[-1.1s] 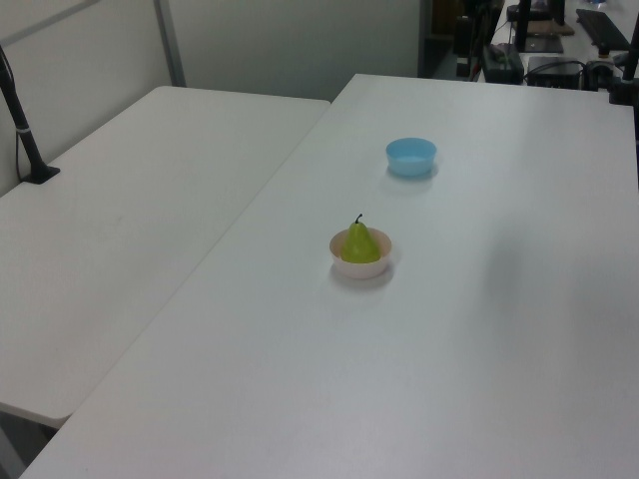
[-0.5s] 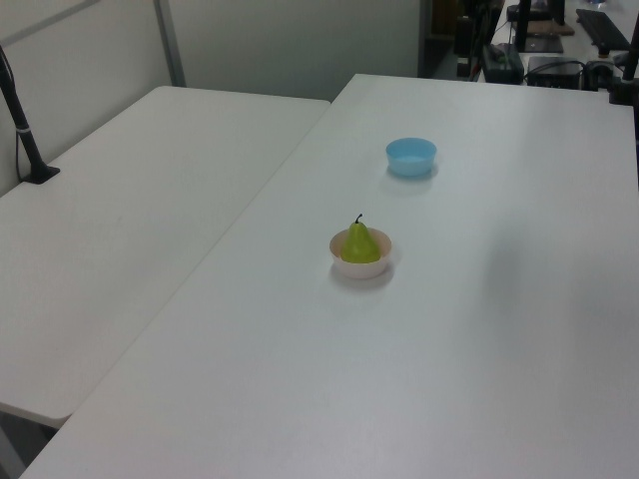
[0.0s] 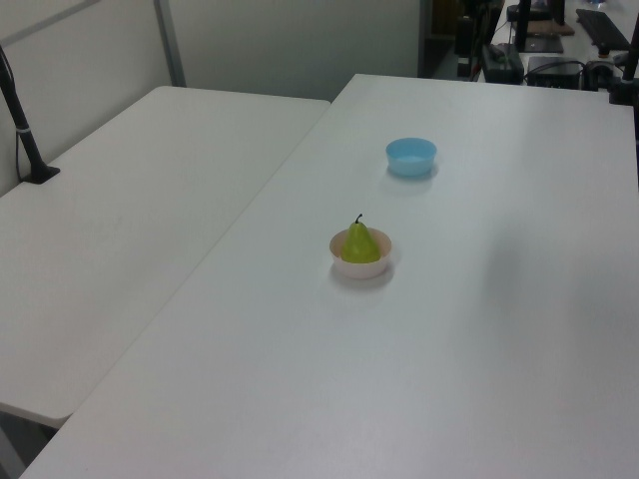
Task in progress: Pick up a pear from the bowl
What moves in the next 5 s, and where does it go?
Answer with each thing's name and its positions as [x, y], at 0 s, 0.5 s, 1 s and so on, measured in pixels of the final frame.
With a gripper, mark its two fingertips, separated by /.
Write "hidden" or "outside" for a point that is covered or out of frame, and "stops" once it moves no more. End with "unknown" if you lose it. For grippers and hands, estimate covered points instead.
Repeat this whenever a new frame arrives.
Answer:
green pear: [360, 246] [360, 246] [360, 246] [360, 246] [360, 246] [360, 246] [360, 246] [359, 245] [355, 241] [362, 204] [373, 166]
gripper: [476, 57]/[464, 76] [468, 60]/[458, 79] [427, 99]/[417, 119] [393, 158]/[379, 180] [386, 194]/[373, 219] [369, 215]/[356, 240] [366, 228]/[355, 254] [366, 237]/[357, 260] [364, 238]/[356, 259] [367, 200]/[358, 220] [379, 162]/[369, 180]

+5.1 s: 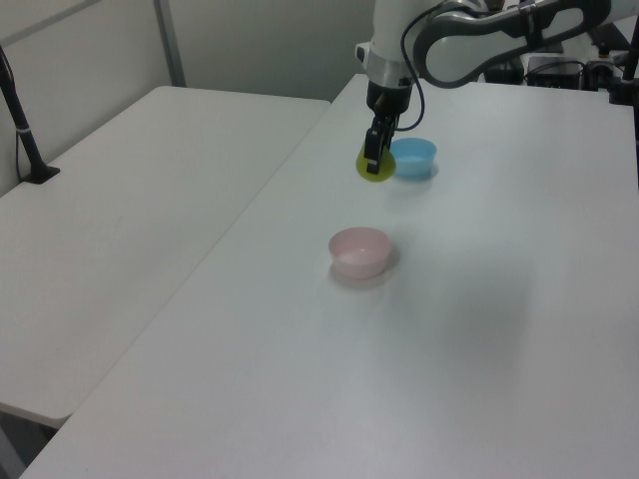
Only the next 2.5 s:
green pear: [375, 160] [383, 164] [383, 187] [384, 193] stops
gripper: [383, 155]/[372, 173] [391, 157]/[382, 174] [390, 182]/[381, 199] [389, 172]/[377, 196] [410, 131]/[397, 154] [454, 82]/[443, 105]

